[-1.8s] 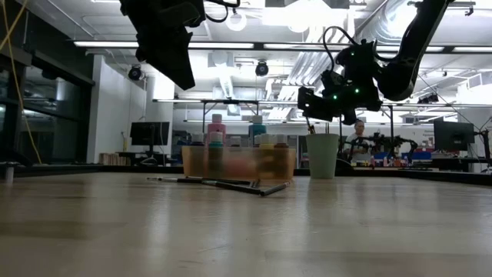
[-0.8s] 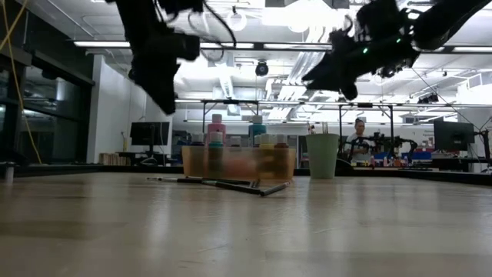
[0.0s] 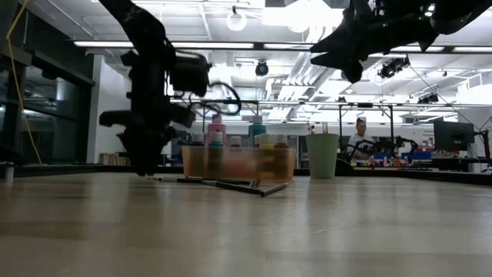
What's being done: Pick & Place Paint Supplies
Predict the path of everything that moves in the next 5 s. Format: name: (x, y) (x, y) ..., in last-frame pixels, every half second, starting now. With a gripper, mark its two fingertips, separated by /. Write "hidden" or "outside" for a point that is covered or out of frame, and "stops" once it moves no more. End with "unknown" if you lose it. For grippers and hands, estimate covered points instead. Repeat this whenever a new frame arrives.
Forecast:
thin black paintbrush: (181, 179) (181, 179) (181, 179) (181, 179) (181, 179) (181, 179) (181, 179) (181, 179) (181, 179) (181, 179) (181, 169)
robot's left gripper: (149, 173)/(142, 174) (144, 176)/(136, 176) (160, 174)/(152, 175) (144, 178)/(136, 179) (148, 179)/(140, 179) (148, 179)/(141, 180) (147, 179)/(142, 179) (155, 178)/(143, 180) (155, 182)/(143, 183) (144, 186)/(143, 186) (139, 173)/(139, 173)

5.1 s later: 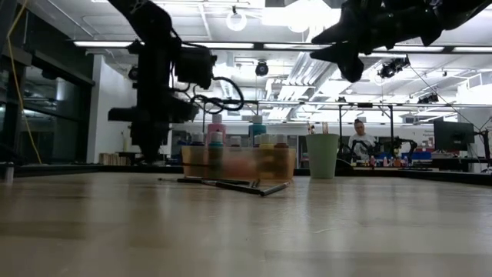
thin black paintbrush: (181, 164) (216, 132) (268, 81) (288, 65) (291, 61) (291, 61) (300, 75) (309, 88) (317, 102) (320, 124) (320, 137)
robot's left gripper: (148, 163)/(148, 163) (186, 127)/(186, 127) (244, 74)/(244, 74) (262, 56)/(262, 56) (266, 53)/(266, 53) (265, 53)/(265, 53) (266, 49)/(264, 54) (234, 56)/(232, 63) (219, 73)/(221, 76) (218, 73)/(221, 75) (213, 76)/(216, 79)
robot's right gripper: (311, 43)/(310, 56) (311, 35)/(311, 51) (299, 51)/(301, 77) (287, 41)/(287, 72) (267, 38)/(266, 68) (267, 51)/(267, 59) (268, 55)/(268, 56) (276, 68)/(276, 69) (306, 89)/(307, 89) (309, 113)/(310, 114) (308, 119)/(312, 120)

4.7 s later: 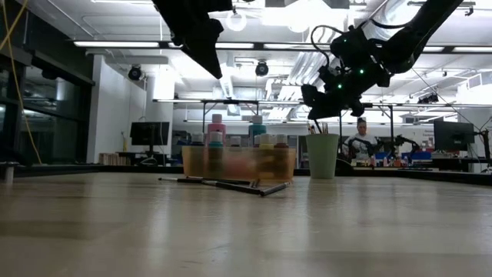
thin black paintbrush: (321, 133) (320, 139) (320, 145) (320, 150) stops
black paintbrush with silver ferrule: (204, 181) (204, 181) (204, 181) (204, 181) (204, 181) (204, 181) (204, 181) (203, 172) (218, 129) (226, 98) (226, 85)
robot's left gripper: (216, 74)/(220, 76) (208, 79)/(211, 81) (185, 108)/(186, 108) (179, 125)/(174, 124) (162, 160)/(156, 161) (161, 180)/(154, 181) (159, 184)/(157, 185) (148, 176)/(148, 176) (178, 125)/(178, 125) (185, 100)/(185, 100) (174, 83)/(174, 83)
robot's right gripper: (308, 118)/(310, 118) (307, 120)/(313, 121) (311, 105)/(319, 110) (318, 88)/(326, 94) (318, 87)/(325, 93) (318, 87)/(325, 93) (318, 87)/(325, 93) (312, 80)/(318, 89) (303, 53)/(305, 67) (297, 15)/(298, 31) (262, 45)/(267, 43)

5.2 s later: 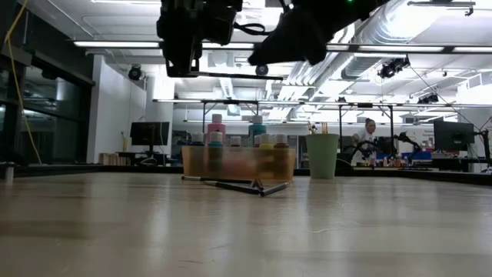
black paintbrush with silver ferrule: (233, 75) (245, 56) (247, 57) (263, 62) (297, 70) (326, 77) (330, 92) (323, 115) (323, 120) (321, 126) (318, 133)
robot's left gripper: (182, 74)/(182, 74) (198, 54)/(198, 54) (202, 52)/(202, 52) (210, 67)/(210, 64) (212, 77)/(213, 75) (226, 72)/(227, 69) (232, 71)/(233, 69) (237, 71)/(238, 69) stops
robot's right gripper: (250, 59)/(256, 53) (234, 69)/(239, 60) (233, 64)/(234, 61) (237, 70)/(238, 70) (281, 80)/(282, 81) (318, 84)/(319, 84) (310, 82)/(311, 82) (305, 102)/(306, 102) (308, 111)/(308, 111) stops

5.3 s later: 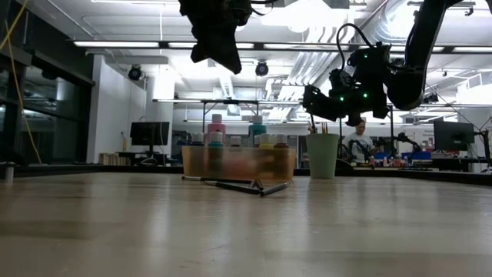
black paintbrush with silver ferrule: (316, 137) (318, 149) stops
black paintbrush with silver ferrule: (217, 180) (217, 180) (217, 180) (217, 180) (217, 180) (217, 180) (217, 180) (217, 180) (212, 174) (207, 165) (223, 139)
robot's left gripper: (236, 73)/(238, 71) (236, 73)/(237, 71) (214, 94)/(214, 93) (198, 142)/(193, 142) (192, 173)/(185, 175) (186, 173)/(179, 175) (186, 177)/(178, 179) (180, 183)/(175, 184) (173, 181)/(173, 181) (174, 158)/(174, 158) (162, 155)/(162, 155)
robot's right gripper: (306, 111)/(308, 112) (306, 106)/(308, 107) (302, 63)/(303, 64) (316, 42)/(317, 44) (316, 34)/(316, 36) stops

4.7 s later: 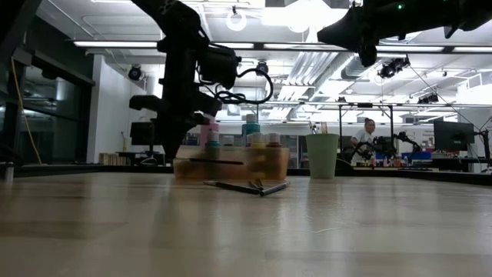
black paintbrush with silver ferrule: (207, 161) (233, 125) (259, 89) (297, 51) (323, 25) (326, 22) (327, 22) (328, 22) (328, 28) (317, 68) (324, 101)
robot's left gripper: (169, 157)/(169, 157) (171, 142)/(171, 142) (221, 89)/(221, 89) (266, 48)/(266, 48) (292, 22)/(292, 22) (295, 21)/(295, 21) (296, 20)/(296, 20) (297, 20)/(297, 20) (293, 16)/(290, 22) (265, 50)/(265, 53) (259, 82)/(261, 81)
robot's right gripper: (316, 36)/(316, 38) (315, 33)/(316, 36) (316, 29)/(316, 30) (320, 35)/(320, 43) (331, 18)/(327, 42) (311, 17)/(306, 41) (310, 7)/(303, 32) (307, 14)/(305, 21) (301, 24)/(301, 25) (309, 57)/(309, 57) (316, 92)/(317, 92)

